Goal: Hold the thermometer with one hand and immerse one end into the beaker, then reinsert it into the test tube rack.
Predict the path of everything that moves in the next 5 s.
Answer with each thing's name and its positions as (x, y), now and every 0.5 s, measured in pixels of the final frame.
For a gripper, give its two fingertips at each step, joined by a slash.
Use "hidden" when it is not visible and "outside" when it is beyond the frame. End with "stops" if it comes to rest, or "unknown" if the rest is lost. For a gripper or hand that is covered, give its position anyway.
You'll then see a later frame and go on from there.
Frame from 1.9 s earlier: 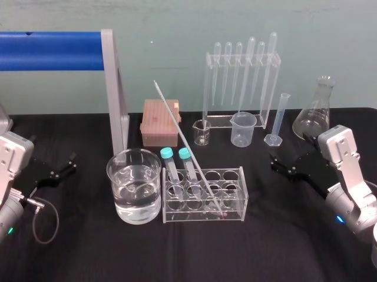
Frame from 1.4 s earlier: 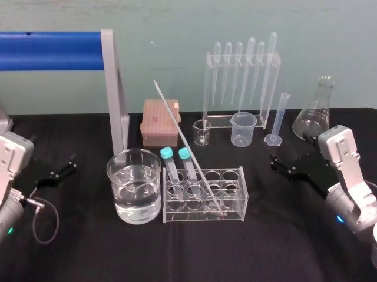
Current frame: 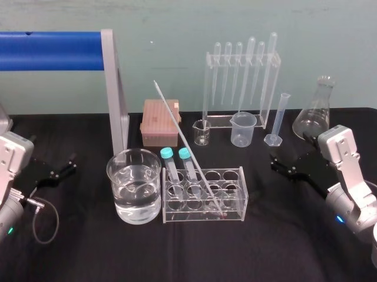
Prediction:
glass thermometer: (189, 149) (189, 149) (189, 149) (189, 149) (189, 149) (189, 149) (189, 149) (189, 148) (187, 143) (185, 139) (189, 66)
robot's right gripper: (271, 150)/(302, 133) (273, 143)/(305, 127) (233, 111)/(259, 98) (175, 122)/(195, 103) (153, 126)/(172, 107) (151, 130)/(170, 109) (152, 128)/(168, 111) (157, 123)/(164, 115) (162, 120)/(164, 118) (159, 112)/(161, 110) (185, 28)/(186, 26)

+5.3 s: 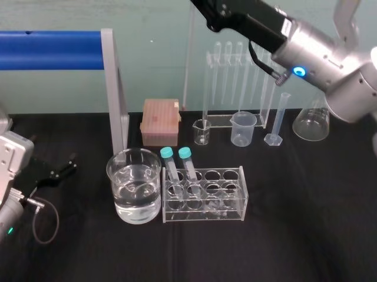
glass thermometer: (191, 22) (155, 57) (127, 92) (129, 124) (131, 131) (131, 131) (130, 131) (130, 132) stops
robot's right gripper: outside outside (105, 58)/(106, 56) (107, 93)/(108, 91) (109, 101)/(110, 99) (108, 100)/(110, 98) (108, 99)/(109, 98) (108, 101)/(109, 99) stops

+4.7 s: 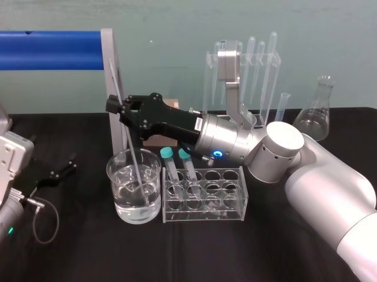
glass thermometer: (129, 133) (127, 134) (126, 136) (127, 136) (127, 136) (127, 136) (126, 127) (139, 118) (174, 113) (210, 107) (216, 119)
robot's right gripper: (107, 102)/(108, 100) (105, 103)/(106, 101) (104, 105)/(105, 103) (105, 105)/(106, 103) (105, 105)/(106, 103) (105, 106)/(106, 104) (105, 105)/(106, 103) (105, 46)/(106, 44) outside (204, 67)/(206, 65) (202, 85)/(204, 83)

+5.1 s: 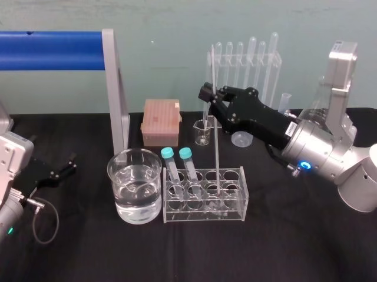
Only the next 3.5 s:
glass thermometer: (216, 123) (210, 137) (206, 142) (201, 146) (196, 149) (189, 150) stops
robot's right gripper: (201, 88)/(202, 86) (193, 105)/(195, 104) (185, 117)/(186, 115) (182, 118)/(186, 113) (176, 122)/(188, 107) (173, 127)/(193, 103) (240, 139)/(268, 128) (246, 156)/(275, 146)

